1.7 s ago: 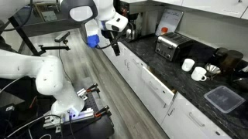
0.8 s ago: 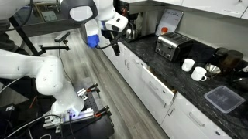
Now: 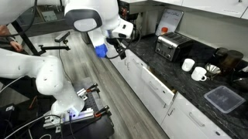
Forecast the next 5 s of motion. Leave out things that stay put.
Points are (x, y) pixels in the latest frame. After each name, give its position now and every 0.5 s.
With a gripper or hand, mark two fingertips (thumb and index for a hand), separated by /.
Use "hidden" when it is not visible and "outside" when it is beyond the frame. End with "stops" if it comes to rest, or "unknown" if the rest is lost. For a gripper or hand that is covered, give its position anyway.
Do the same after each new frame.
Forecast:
human hand on the right: (20, 46)/(20, 51) (26, 35)/(26, 40) (30, 25)/(31, 32) outside outside outside (26, 50)/(26, 54) stops
gripper: (123, 59)/(117, 48) (130, 69)/(120, 60) (132, 74)/(121, 68) (134, 77)/(124, 70) (134, 77)/(124, 70) (138, 78)/(127, 74) (143, 86)/(132, 85) (144, 89)/(134, 90) (144, 87)/(135, 89) (147, 86)/(138, 90) (150, 86)/(142, 90)

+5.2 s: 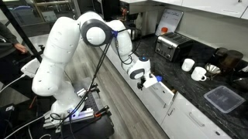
gripper: (150, 85)/(142, 90) (151, 83)/(143, 88) (150, 84)/(143, 88) (150, 84)/(143, 88) (151, 82)/(144, 87) (150, 82)/(143, 88) (151, 80)/(144, 86) (151, 81)/(144, 87) (151, 84)/(144, 90) (152, 84)/(146, 90) (151, 86)/(144, 92)

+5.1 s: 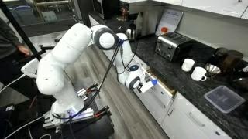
gripper: (150, 87)/(143, 92) (148, 87)/(141, 93) (147, 88)/(140, 94) (146, 89)/(139, 94) (148, 84)/(140, 90) (149, 76)/(142, 83) (151, 71)/(144, 78) (150, 75)/(143, 81) (151, 79)/(144, 85) (151, 81)/(143, 87) (151, 82)/(143, 87)

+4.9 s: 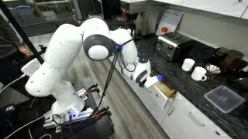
white drawer with wooden interior: (158, 86) (156, 87) (154, 88) (152, 89) (150, 91) (148, 92) stops
gripper: (151, 82)/(143, 87) (150, 83)/(142, 88) (146, 85)/(138, 88) (142, 86)/(134, 88) (138, 86)/(129, 87) (135, 86)/(126, 87) (135, 84)/(126, 85) (144, 78)/(136, 81) (152, 74)/(143, 78) (161, 69)/(150, 72) (161, 61)/(150, 64)

